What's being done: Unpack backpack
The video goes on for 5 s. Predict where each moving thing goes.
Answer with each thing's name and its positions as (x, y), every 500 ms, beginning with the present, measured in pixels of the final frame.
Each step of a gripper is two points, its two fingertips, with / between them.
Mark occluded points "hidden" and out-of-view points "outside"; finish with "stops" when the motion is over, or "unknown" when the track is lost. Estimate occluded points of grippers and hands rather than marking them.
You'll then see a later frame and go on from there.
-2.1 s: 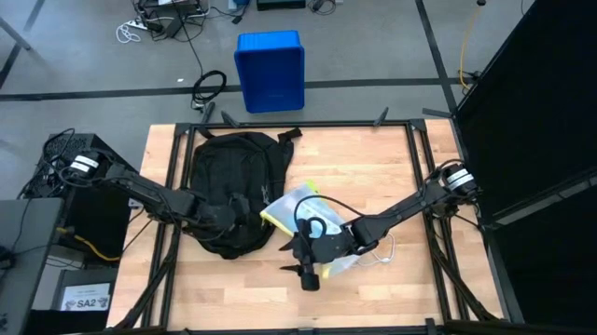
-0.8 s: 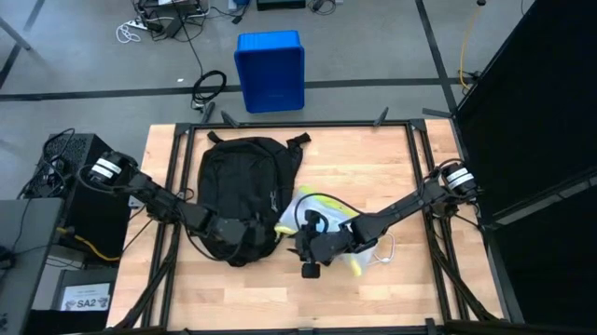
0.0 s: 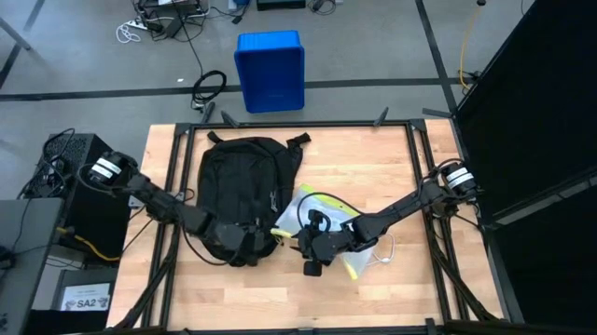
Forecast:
clear pouch with yellow zipper: (324, 231) (324, 231) (328, 224) (332, 217) (336, 210) stops
left gripper: (274, 230)/(273, 234) (270, 230)/(266, 245) (272, 228)/(268, 243) (275, 226)/(271, 240) stops
right gripper: (291, 236)/(290, 248) (290, 248)/(289, 259) (295, 249)/(294, 259) (299, 251)/(299, 259) (304, 252)/(304, 260) (293, 284)/(295, 291) (287, 262)/(286, 273) (294, 252)/(293, 260) (301, 241)/(300, 248) (301, 232)/(300, 237) (298, 227)/(297, 231)

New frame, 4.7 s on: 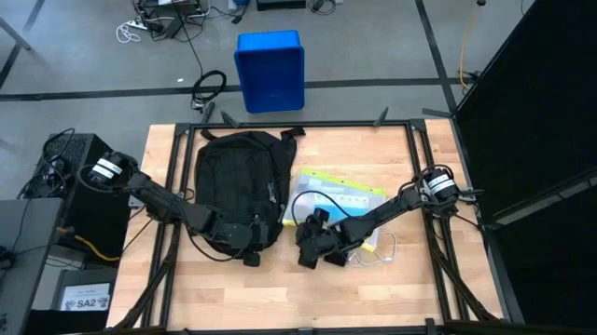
black backpack: (243, 193) (243, 193) (243, 193) (243, 190) (243, 188) (243, 187) (242, 183) stops
left gripper: (275, 229)/(271, 243) (278, 225)/(274, 240) (275, 217)/(271, 233) (278, 215)/(275, 229) (280, 213)/(279, 225) (280, 212)/(280, 225) (280, 209)/(281, 221) (283, 209)/(284, 220) (286, 211)/(287, 219) stops

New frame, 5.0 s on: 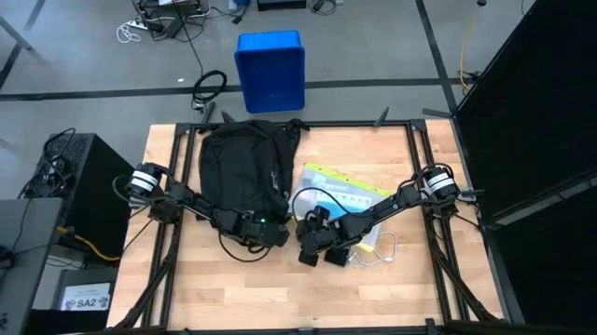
black backpack: (245, 180) (238, 195) (235, 198) (235, 197) (235, 196) stops
clear pouch with yellow zipper: (337, 206) (327, 213) (320, 214) stops
left gripper: (288, 214)/(289, 219) (283, 234)/(285, 238) (278, 242)/(280, 246) (277, 241)/(280, 245) (273, 238)/(278, 249) (261, 236)/(265, 251) (257, 234)/(259, 252) (271, 233)/(274, 250) (285, 235)/(282, 247) (283, 238)/(280, 244) (280, 236)/(278, 241)
right gripper: (299, 227)/(298, 231) (303, 235)/(302, 239) (305, 237)/(304, 241) (304, 237)/(303, 240) (304, 236)/(303, 239) (304, 235)/(303, 239) (304, 235)/(303, 239) (304, 235)/(303, 239) (304, 235)/(303, 239) (304, 235)/(303, 240) (300, 238)/(300, 246)

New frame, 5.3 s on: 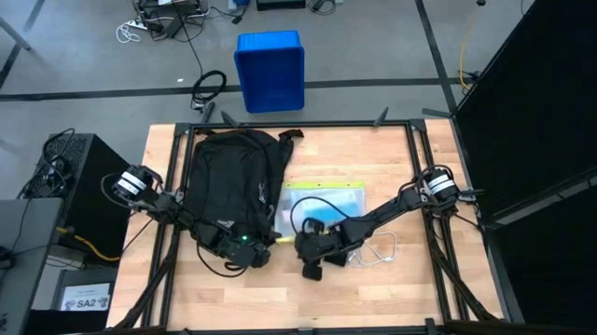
right gripper: (295, 242)/(296, 254) (287, 243)/(286, 253) (286, 242)/(284, 249) (288, 243)/(287, 247) (306, 243)/(305, 247) (319, 244)/(318, 248) (316, 245)/(314, 250) (309, 244)/(307, 251) (304, 242)/(302, 248) (306, 239)/(305, 243) (330, 234)/(329, 238)

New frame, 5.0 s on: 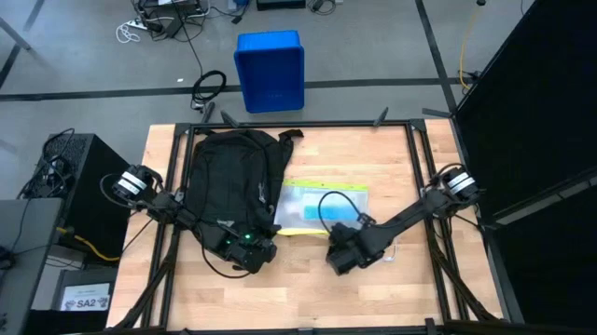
left gripper: (281, 226)/(279, 230) (274, 221)/(272, 225) (277, 225)/(275, 230) (283, 227)/(283, 240) (261, 221)/(263, 238) (258, 208)/(260, 224) (262, 188)/(262, 204) (262, 176)/(262, 190) stops
right gripper: (330, 234)/(329, 238) (369, 232)/(368, 235) (366, 238)/(365, 242) (349, 244)/(346, 249) (317, 248)/(315, 258) (328, 225)/(327, 229) (335, 213)/(335, 216) (337, 209)/(337, 212) (334, 205)/(334, 208) (327, 205)/(327, 208) (322, 207)/(322, 210)

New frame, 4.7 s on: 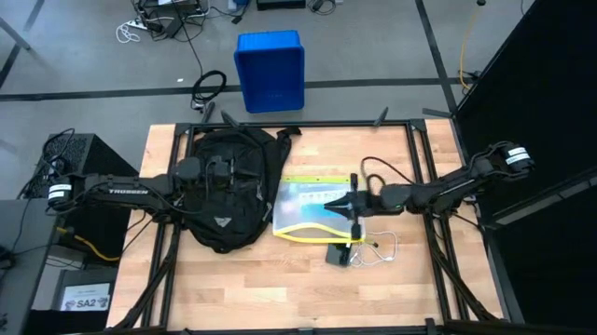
clear pouch with yellow zipper: (319, 209) (320, 209) (320, 209) (321, 209) (321, 209) (322, 208) (324, 201) (324, 201) (324, 200) (323, 193) (323, 190)
dark rectangular power bank: (340, 248) (340, 248) (340, 248) (340, 248) (340, 248) (340, 248) (339, 248) (336, 243) (334, 239) (332, 233) (332, 233)
right gripper: (324, 205)/(324, 207) (320, 209)/(320, 212) (317, 213)/(317, 216) (314, 216)/(314, 220) (315, 219)/(315, 223) (319, 220)/(319, 224) (316, 215)/(316, 220) (313, 216)/(313, 221) (312, 208)/(312, 214) (311, 202)/(311, 208) (309, 203)/(310, 210)

